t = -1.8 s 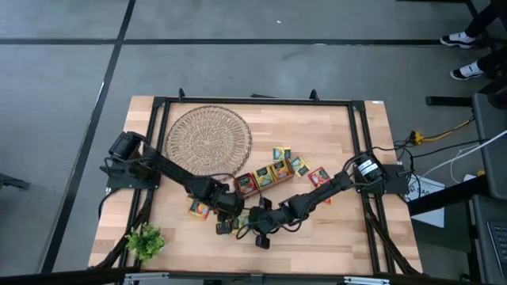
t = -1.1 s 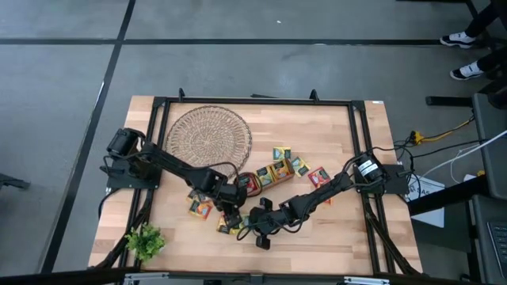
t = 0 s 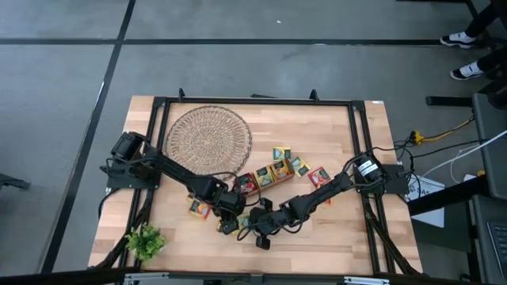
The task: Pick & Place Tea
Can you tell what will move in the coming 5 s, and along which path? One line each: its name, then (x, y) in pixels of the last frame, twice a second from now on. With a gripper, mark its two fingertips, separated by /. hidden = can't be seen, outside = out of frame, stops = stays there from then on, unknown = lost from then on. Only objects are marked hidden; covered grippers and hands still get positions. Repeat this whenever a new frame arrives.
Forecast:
green tea packet: (241, 224) (241, 224) (241, 223) (236, 214) (233, 197) (235, 192) (239, 189) (241, 188) (244, 187) (257, 181) (265, 176)
robot's left gripper: (229, 216)/(232, 223) (235, 220)/(237, 227) (237, 221)/(237, 221) (231, 217)/(231, 217) (231, 203)/(231, 203) (239, 193)/(239, 193) (241, 194)/(241, 194) (241, 192)/(241, 192) (241, 191)/(241, 192) (238, 181)/(239, 182) (239, 178)/(239, 179)
robot's right gripper: (252, 226)/(252, 225) (252, 226)/(252, 225) (251, 225)/(251, 224) (254, 223)/(254, 222) (245, 206)/(245, 199) (243, 197)/(243, 189) (244, 193)/(244, 186) (244, 192)/(244, 191) (248, 191)/(248, 191) (263, 172)/(263, 172) (269, 171)/(269, 171)

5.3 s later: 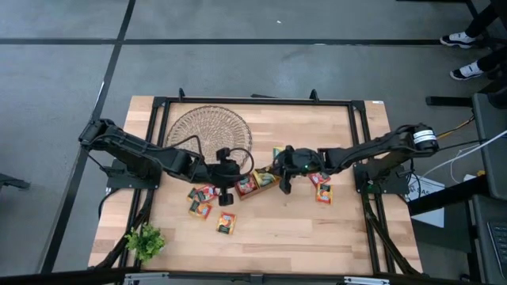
green tea packet: (265, 175) (265, 176) (264, 174) (263, 174) (263, 176) (263, 177) (264, 177) (256, 180) (250, 184) stops
green tea packet: (282, 154) (282, 154) (282, 154) (282, 154) (282, 154) (282, 154) (282, 154) (282, 154) (282, 154) (283, 160) (294, 184)
wooden tea organizer box: (265, 179) (265, 179) (265, 179) (265, 179) (265, 179) (265, 179) (265, 179) (258, 183) (252, 186) stops
robot's right gripper: (268, 171)/(268, 171) (265, 172)/(265, 170) (264, 170)/(265, 168) (265, 167)/(265, 166) (263, 170)/(266, 163) (279, 175)/(281, 168) (301, 164)/(301, 163) (285, 163)/(285, 163) (282, 154)/(282, 154) (288, 160)/(288, 160) (302, 184)/(302, 184)

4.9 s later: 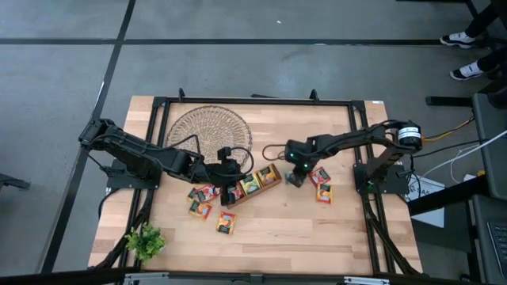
green tea packet: (250, 184) (250, 184) (250, 184) (259, 178) (268, 164) (270, 161) (271, 161) (270, 159) stops
green tea packet: (295, 177) (291, 210) stops
wooden tea organizer box: (252, 186) (252, 186) (252, 186) (259, 180) (269, 167) (271, 164) (272, 163) (271, 160) stops
robot's left gripper: (246, 176)/(246, 177) (246, 176)/(246, 177) (247, 176)/(248, 177) (248, 175)/(248, 176) (248, 174)/(248, 175) (248, 174)/(248, 175) (248, 174)/(248, 175) (248, 174)/(248, 175) (248, 176)/(248, 177) (254, 194)/(254, 194) (261, 206)/(261, 206)
robot's right gripper: (298, 179)/(298, 179) (281, 207)/(281, 207) (269, 182)/(269, 182) (277, 169)/(277, 169) (285, 153)/(285, 153) (278, 158)/(278, 158) (267, 186)/(267, 186) (260, 187)/(260, 187) (253, 174)/(253, 173) (283, 211)/(283, 210) (294, 211)/(294, 211)

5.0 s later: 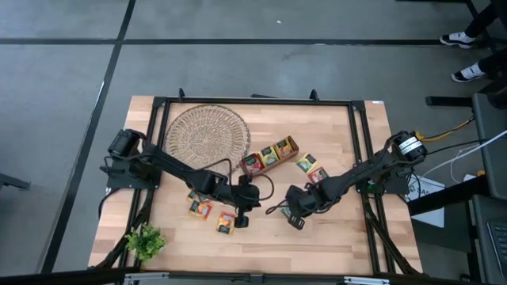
green tea packet: (292, 210) (279, 213) (274, 212) (273, 209) (273, 210) (274, 211) (273, 211) (273, 211) (273, 211) (272, 192) (271, 174)
robot's left gripper: (261, 206)/(261, 206) (263, 206)/(263, 206) (263, 209)/(263, 209) (270, 213)/(270, 213) (265, 213)/(265, 213) (263, 214)/(263, 214) (263, 214)/(263, 214) (264, 214)/(264, 214) (253, 205)/(253, 205) (238, 193)/(238, 194) (241, 180)/(241, 180)
robot's right gripper: (294, 211)/(294, 211) (281, 214)/(281, 214) (268, 208)/(268, 207) (289, 199)/(289, 197) (288, 203)/(291, 197) (284, 209)/(287, 203) (280, 209)/(283, 204) (281, 207)/(281, 207) (279, 207)/(279, 207) (279, 186)/(279, 185) (278, 155)/(278, 155)

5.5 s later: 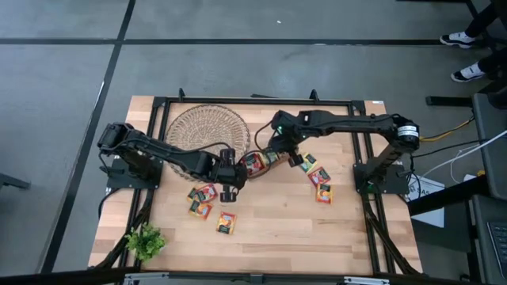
orange tea packet: (226, 224) (226, 224) (226, 224) (226, 224) (226, 224) (226, 224) (227, 224) (231, 220) (243, 205) stops
robot's left gripper: (239, 176)/(239, 176) (239, 175)/(239, 176) (239, 176)/(239, 176) (239, 175)/(239, 176) (237, 185)/(237, 185) (231, 205)/(231, 205) (224, 218)/(224, 218) (226, 216)/(226, 216) (236, 201)/(236, 201) stops
robot's right gripper: (276, 151)/(276, 151) (276, 155)/(276, 155) (276, 151)/(274, 147) (283, 161)/(282, 156) (274, 180)/(275, 175) (264, 194)/(265, 189) (255, 204)/(255, 199) (256, 214)/(255, 209) (255, 207)/(256, 203) (253, 212)/(255, 209) (251, 208)/(253, 204)

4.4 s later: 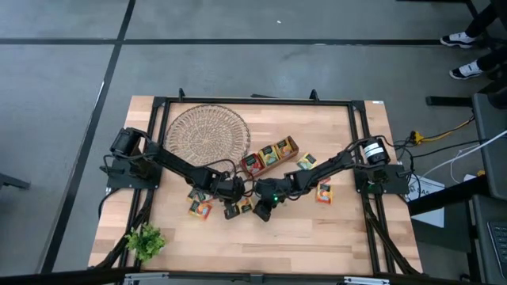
orange tea packet: (243, 203) (242, 203) (242, 203) (242, 203) (240, 198) (237, 188) (237, 180) (235, 171) (232, 159) (232, 154) (235, 155)
robot's left gripper: (237, 199)/(237, 199) (237, 201)/(237, 201) (237, 202)/(237, 202) (237, 200)/(237, 201) (235, 186)/(236, 193) (237, 182)/(239, 194) (239, 181)/(239, 183) (234, 171)/(234, 172) (232, 157)/(232, 158) (230, 153)/(230, 154) (235, 155)/(235, 155)
robot's right gripper: (253, 212)/(255, 209) (252, 208)/(254, 205) (250, 205)/(251, 202) (251, 203)/(251, 203) (250, 201)/(250, 201) (246, 188)/(246, 188) (246, 184)/(246, 184) (250, 190)/(251, 185) (246, 171)/(246, 164) (247, 161)/(247, 154) (246, 159)/(247, 153)

